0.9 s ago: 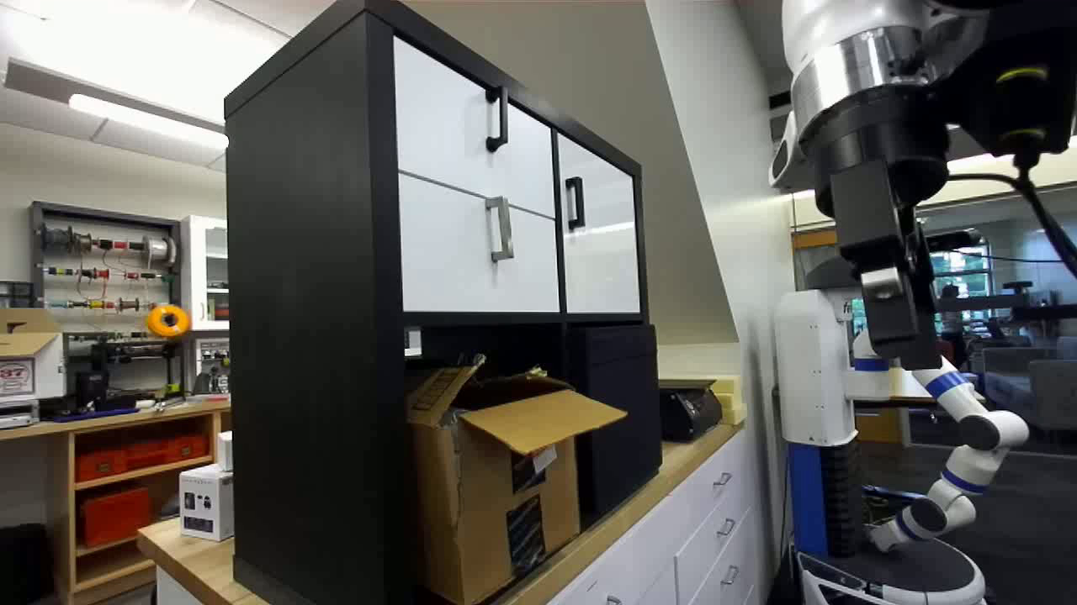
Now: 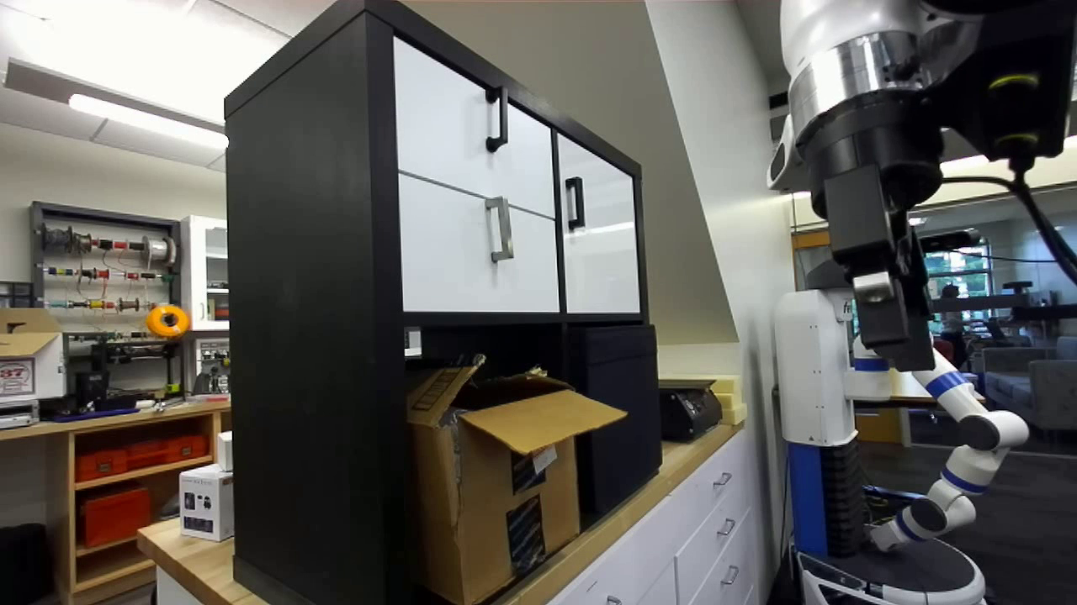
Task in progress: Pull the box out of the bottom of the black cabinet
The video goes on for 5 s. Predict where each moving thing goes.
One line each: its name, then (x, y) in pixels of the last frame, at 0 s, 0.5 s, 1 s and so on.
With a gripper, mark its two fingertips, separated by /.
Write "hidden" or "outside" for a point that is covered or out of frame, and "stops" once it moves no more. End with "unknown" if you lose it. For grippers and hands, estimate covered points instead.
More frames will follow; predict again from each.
gripper: (912, 369)/(886, 347) (823, 393)/(789, 379) (732, 393)/(712, 391) (652, 384)/(638, 387) (653, 387)/(639, 390) (641, 389)/(627, 397) (597, 385)/(586, 404) (551, 389)/(552, 417) (515, 377)/(523, 408) (493, 381)/(503, 415) (480, 399)/(488, 429)

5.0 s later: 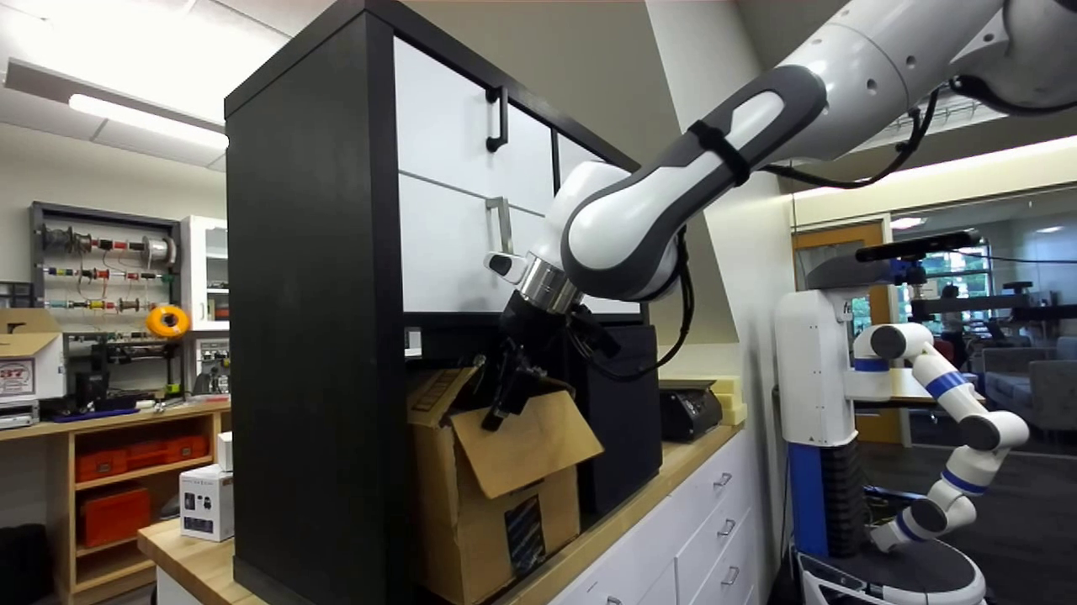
brown cardboard box: (496, 482) (495, 482) (496, 482) (503, 482) (520, 483) (536, 484) (549, 484) stops
gripper: (480, 399)/(488, 429) (480, 414)/(483, 427) (497, 414)/(499, 421) (521, 416)/(524, 423) (556, 419)/(561, 427) (605, 422)/(611, 430) (643, 424)/(650, 433) (642, 398)/(660, 423) (651, 390)/(677, 425) (685, 380)/(699, 400) (685, 351)/(678, 361)

